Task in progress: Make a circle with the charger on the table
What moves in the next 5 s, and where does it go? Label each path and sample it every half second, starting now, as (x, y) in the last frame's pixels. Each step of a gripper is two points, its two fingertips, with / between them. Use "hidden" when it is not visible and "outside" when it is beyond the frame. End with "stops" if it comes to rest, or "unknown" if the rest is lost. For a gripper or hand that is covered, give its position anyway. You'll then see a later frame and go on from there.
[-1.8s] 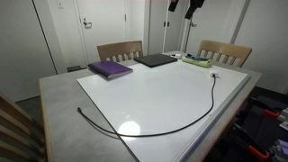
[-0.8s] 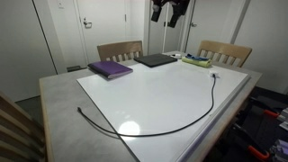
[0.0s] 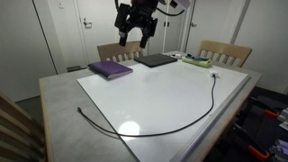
gripper: (141, 47)/(123, 45) (126, 59)/(107, 59) (120, 63)/(100, 64) (117, 70)/(97, 72) (110, 85)/(88, 90) (99, 94)/(77, 102) (89, 96)/(69, 109) (85, 96)/(63, 109) (84, 99)/(61, 111) (86, 101)/(62, 113) (93, 104)/(69, 116)

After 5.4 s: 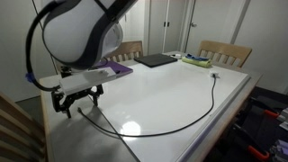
white charger with black cable: (167, 133) (167, 133) (167, 133) (167, 133) (167, 133) (167, 133) (165, 132) (163, 128) (162, 120) (164, 115) (165, 116)
gripper: (94, 105)/(70, 116) (89, 112)/(61, 122) (89, 112)/(61, 122) (89, 112)/(61, 120) (84, 112)/(70, 116) (78, 115)/(77, 115) (73, 118)/(72, 119) (66, 112)/(64, 113) (74, 86)/(73, 86) (95, 68)/(94, 68) (104, 65)/(103, 66)

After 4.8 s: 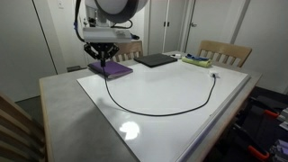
white charger with black cable: (165, 115) (166, 116) (166, 116) (169, 116) (171, 116) stops
gripper: (103, 66)/(102, 66) (104, 66)/(103, 66) (108, 65)/(107, 65) (129, 65)/(128, 65) (151, 66)/(150, 66) (165, 75)/(164, 75) (173, 82)/(172, 82) (178, 84)/(177, 84) (185, 85)/(178, 79) (195, 71)/(181, 64) (204, 61)/(187, 57)

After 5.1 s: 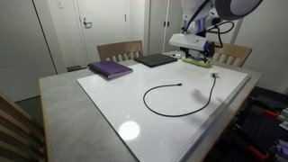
gripper: (204, 62)/(187, 58) (203, 60)/(186, 56) (205, 57)/(189, 53) (204, 57)/(188, 54) (203, 58)/(188, 55) (208, 58)/(192, 56) (208, 57)/(192, 56) (214, 59)/(198, 59) (213, 59)/(198, 60) (217, 60)/(202, 61) (226, 64)/(210, 64)

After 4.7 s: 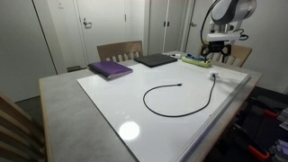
white charger with black cable: (173, 116) (173, 116) (173, 116) (173, 116) (173, 116) (174, 116) (175, 115) (176, 116) (177, 118) (178, 120) (179, 122)
gripper: (222, 62)/(206, 62) (229, 65)/(213, 65) (231, 70)/(214, 68) (227, 74)/(212, 72) (224, 75)/(210, 72) (223, 76)/(212, 74) (221, 76)/(213, 74) (217, 75)/(210, 74) (204, 72)/(197, 72) (197, 70)/(191, 71) (193, 72)/(187, 73)

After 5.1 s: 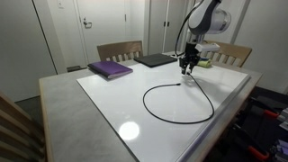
white charger with black cable: (180, 123) (179, 123) (179, 123) (179, 123) (179, 123) (179, 122) (177, 118) stops
gripper: (189, 73)/(184, 74) (181, 76)/(178, 78) (179, 74)/(177, 77) (174, 70)/(175, 73) (173, 72)/(175, 75) (173, 71)/(177, 74) (168, 69)/(175, 71) (165, 74)/(173, 75) (162, 82)/(171, 83) (157, 88)/(167, 90) (155, 86)/(167, 89)

